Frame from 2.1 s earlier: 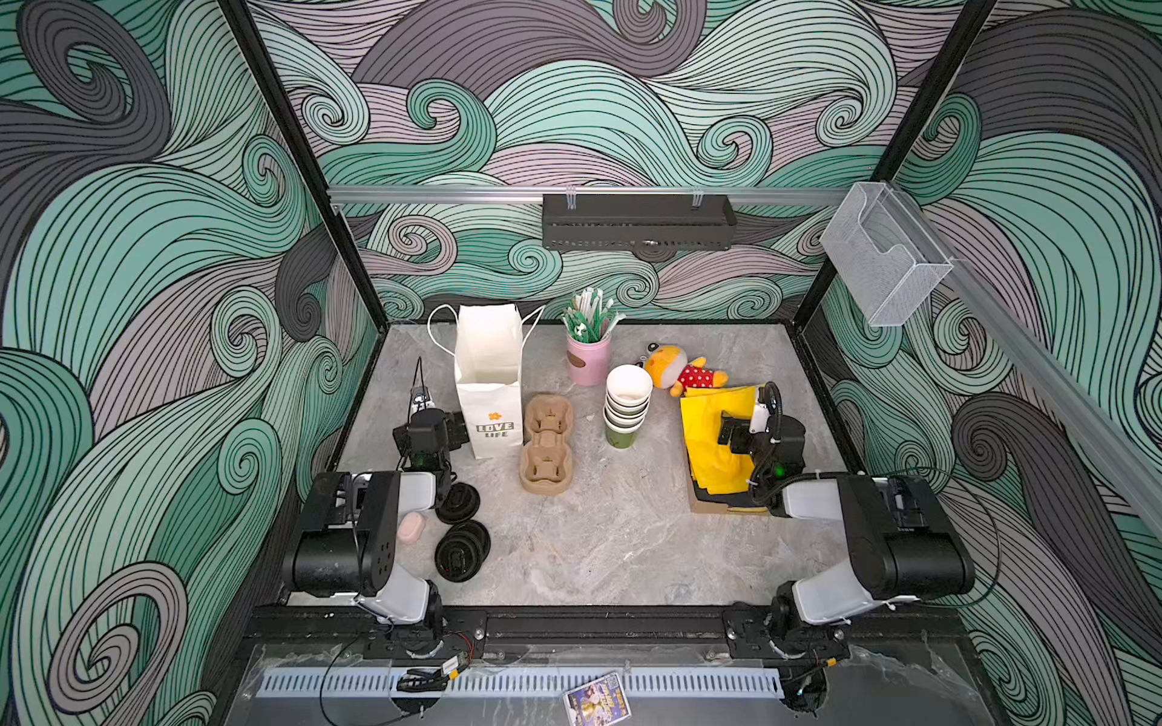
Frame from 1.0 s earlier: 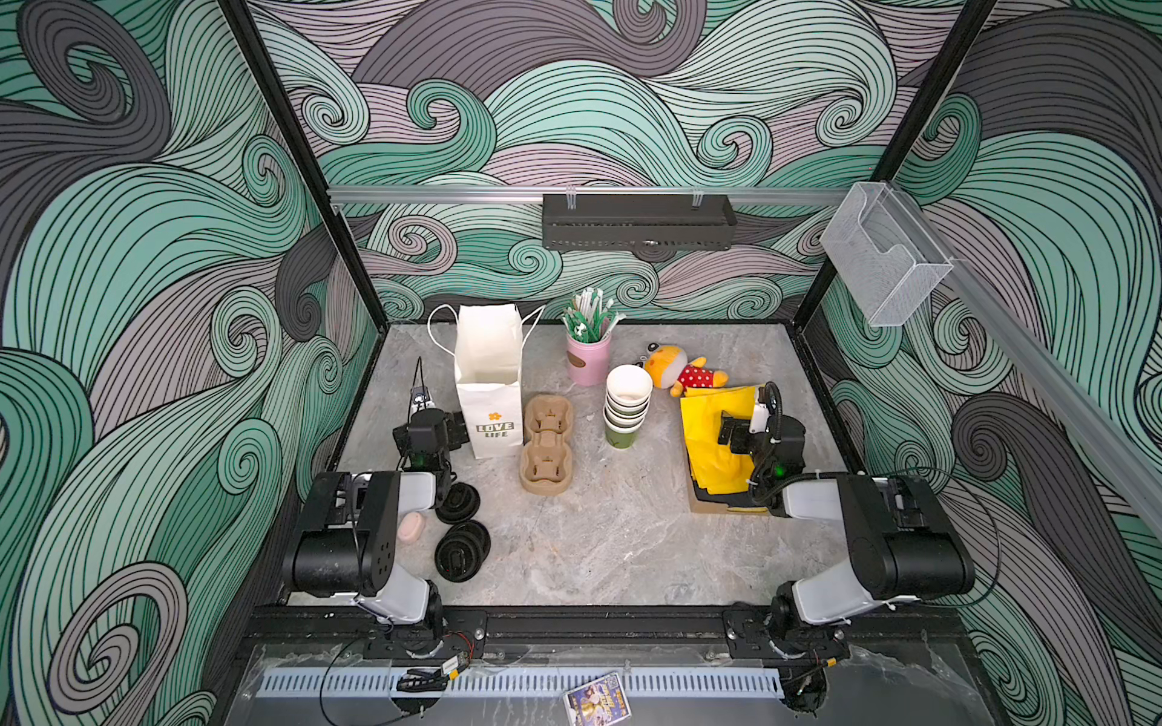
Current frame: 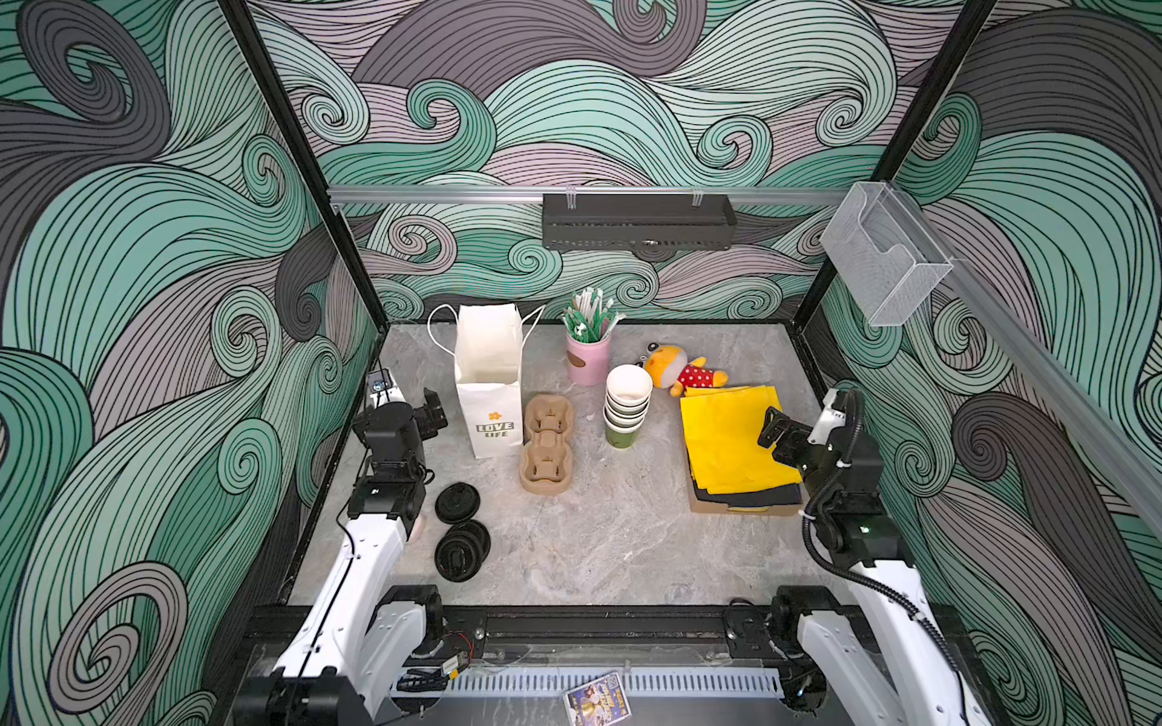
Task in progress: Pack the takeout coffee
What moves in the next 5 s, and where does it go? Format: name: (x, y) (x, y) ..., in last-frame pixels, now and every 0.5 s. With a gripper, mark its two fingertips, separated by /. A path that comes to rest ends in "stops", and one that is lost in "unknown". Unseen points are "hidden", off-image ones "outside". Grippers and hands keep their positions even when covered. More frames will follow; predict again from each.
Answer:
brown paper cup: (628, 390) (628, 390) (628, 390) (628, 390) (628, 390) (629, 390) (630, 390) (630, 389) (631, 387) (637, 382) (646, 374)
robot's left gripper: (369, 405)/(419, 387) (382, 359)/(435, 347) (533, 348)/(576, 355) (539, 359)/(581, 358) (536, 354)/(578, 353) (536, 354)/(578, 352) (534, 354)/(576, 352) (532, 353)/(575, 351) (536, 355)/(578, 353) (542, 359)/(584, 358) (544, 363)/(586, 362)
robot's right gripper: (768, 410)/(816, 427) (720, 397)/(757, 408) (657, 383)/(685, 387) (645, 376)/(661, 375) (647, 378)/(654, 377) (648, 379)/(655, 378) (650, 381)/(654, 380) (650, 378)/(651, 378) (649, 379)/(650, 379) (662, 377)/(663, 377) (672, 366)/(673, 366)

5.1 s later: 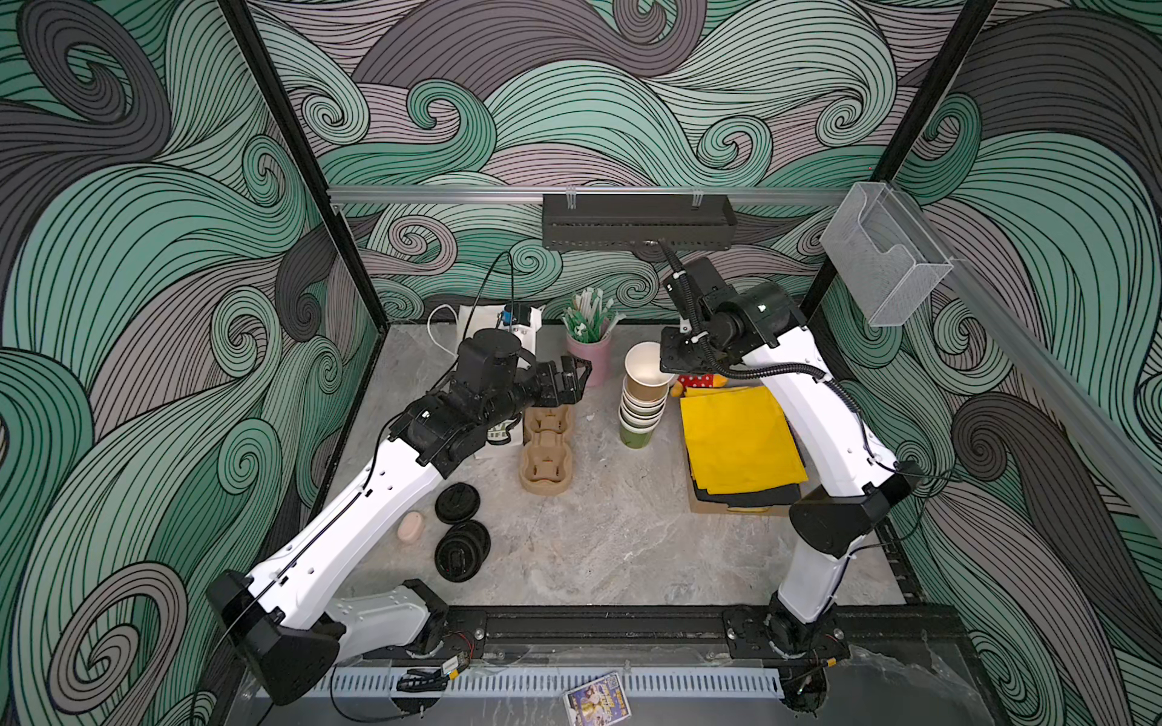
brown paper cup: (648, 372) (649, 406) (623, 492) (616, 498) (619, 500) stops
robot's left gripper: (545, 363)/(586, 362) (526, 371)/(569, 367) (468, 430)/(509, 413) (435, 467)/(471, 438) (435, 470)/(472, 439) (439, 474)/(478, 444) (460, 502)/(503, 482) (448, 546)/(488, 516) (440, 534)/(477, 499) (434, 562)/(468, 522) (463, 561)/(495, 526)
robot's right gripper: (676, 363)/(677, 363) (684, 396)/(685, 396) (647, 489)/(648, 488) (640, 494)/(641, 494) (644, 498)/(645, 498) (638, 495)/(661, 495) (661, 455)/(691, 456) (654, 459)/(692, 453) (658, 458)/(704, 449) (669, 457)/(716, 453) (675, 459)/(723, 459)

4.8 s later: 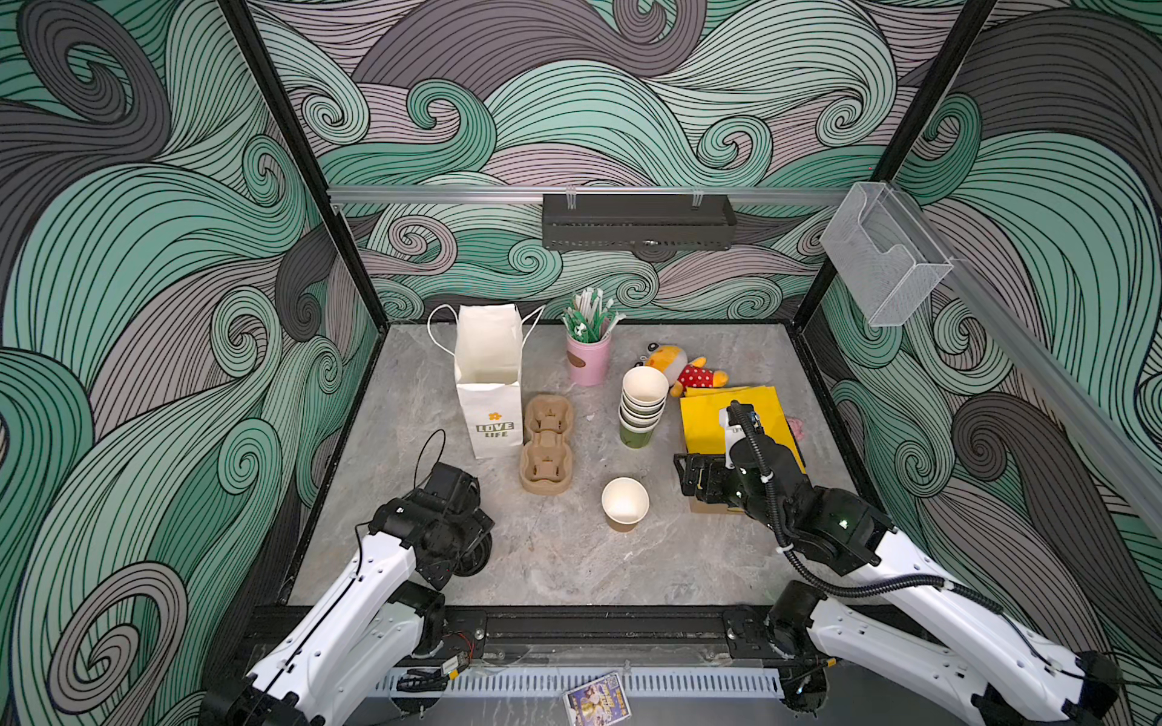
black cup lid: (465, 552) (467, 550) (470, 548) (472, 546) (481, 545) (534, 555) (544, 555) stops
robot's left gripper: (453, 560)/(484, 521) (465, 555)/(498, 526) (461, 547)/(496, 525) (458, 548)/(493, 531) (467, 543)/(499, 531) (524, 550)/(556, 549) (533, 550)/(567, 549) (527, 529)/(567, 524) (449, 481)/(482, 457) (406, 497)/(433, 463) (405, 501)/(433, 468)
robot's right gripper: (675, 458)/(722, 457) (676, 460)/(723, 460) (671, 463)/(718, 463) (674, 464)/(720, 465) (676, 464)/(723, 465) (683, 469)/(730, 470) (688, 472)/(735, 473) (681, 471)/(726, 467) (581, 535)/(616, 507) (532, 562)/(576, 541) (531, 569)/(570, 548)

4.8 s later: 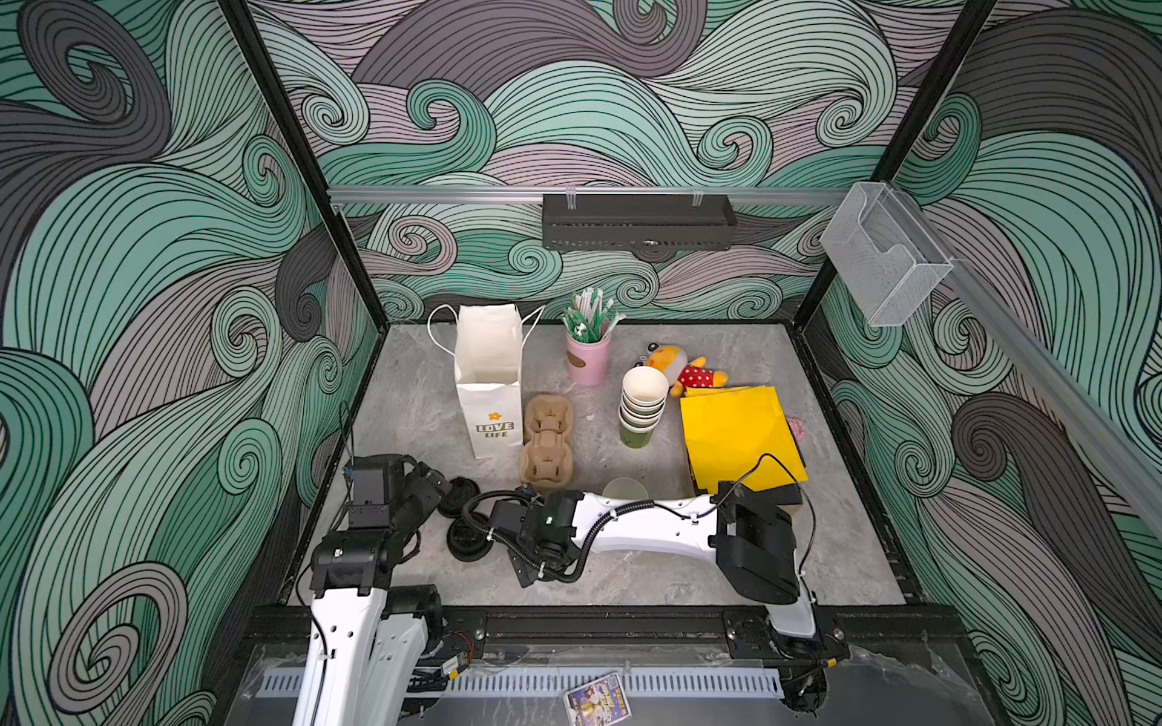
black cup lid: (546, 555) (546, 555) (546, 555) (550, 552) (556, 545) (568, 537) (625, 503) stops
robot's left gripper: (408, 504)/(435, 470) (404, 504)/(432, 471) (404, 505)/(431, 472) (403, 504)/(430, 473) (403, 504)/(430, 473) (419, 496)/(447, 470) (464, 488)/(489, 470) (487, 489)/(513, 473) stops
robot's right gripper: (527, 568)/(567, 547) (530, 566)/(567, 545) (529, 566)/(564, 545) (531, 565)/(564, 546) (533, 564)/(564, 546) (555, 538)/(590, 519) (616, 508)/(649, 494) stops

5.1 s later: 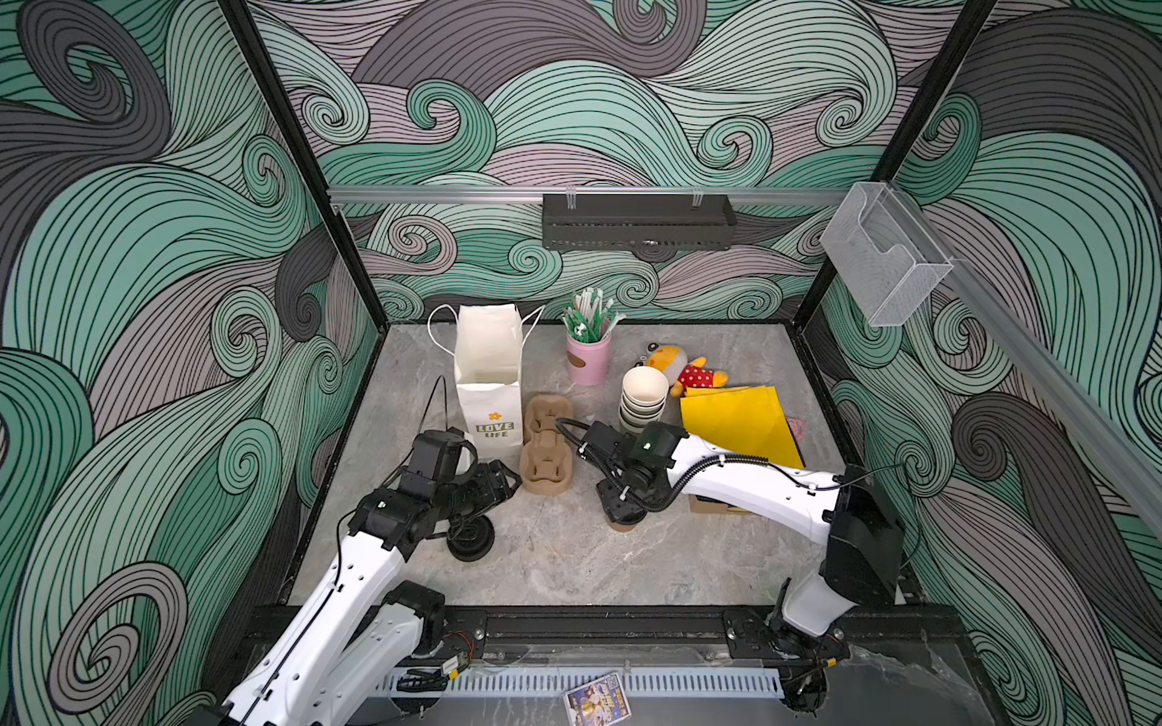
robot's left gripper: (493, 490)/(519, 475) (506, 487)/(531, 471) (545, 506)/(569, 491) (568, 502)/(590, 486) (589, 512)/(609, 498) (595, 516)/(610, 506) stops
robot's right gripper: (612, 509)/(642, 494) (613, 510)/(641, 495) (612, 515)/(638, 496) (614, 522)/(637, 501) (611, 526)/(636, 501) (610, 528)/(636, 502) (607, 518)/(639, 490) (648, 535)/(671, 534) (638, 533)/(654, 535) stops

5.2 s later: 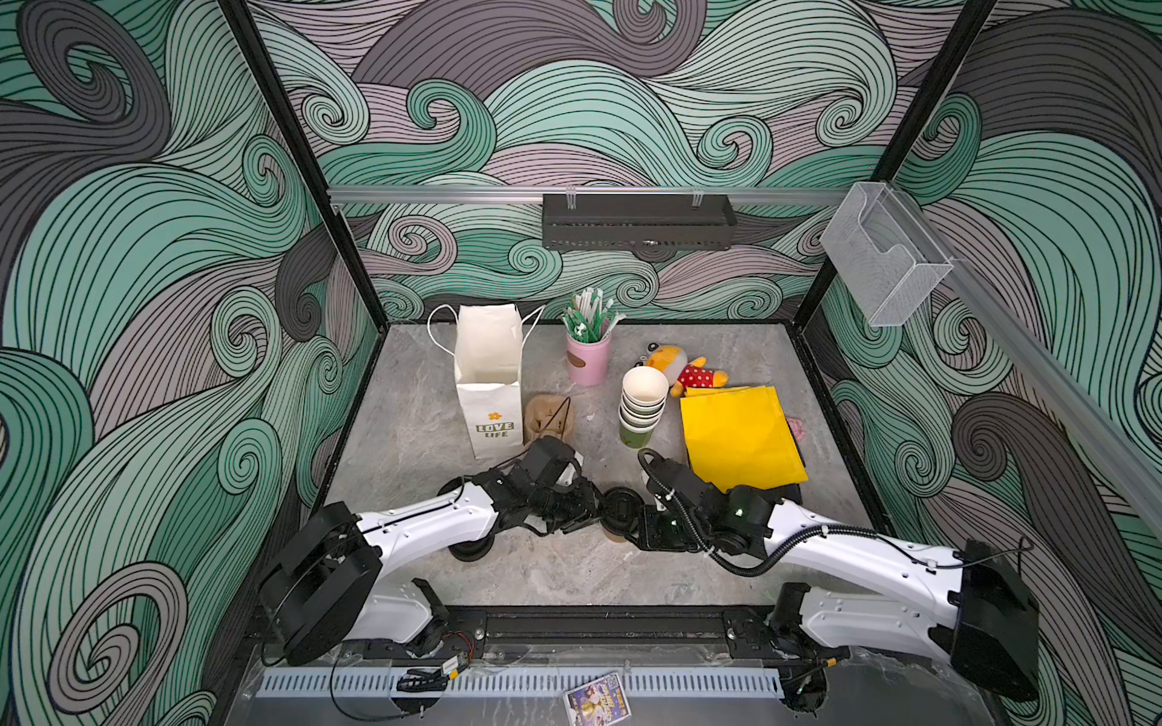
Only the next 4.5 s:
robot's right gripper: (626, 535)/(643, 536) (622, 536)/(638, 537) (633, 523)/(654, 525) (646, 514)/(652, 516) (644, 514)/(648, 515) (645, 514)/(645, 514) (643, 514)/(644, 514) (647, 506)/(657, 508) (646, 501)/(655, 502) (639, 491)/(648, 493)

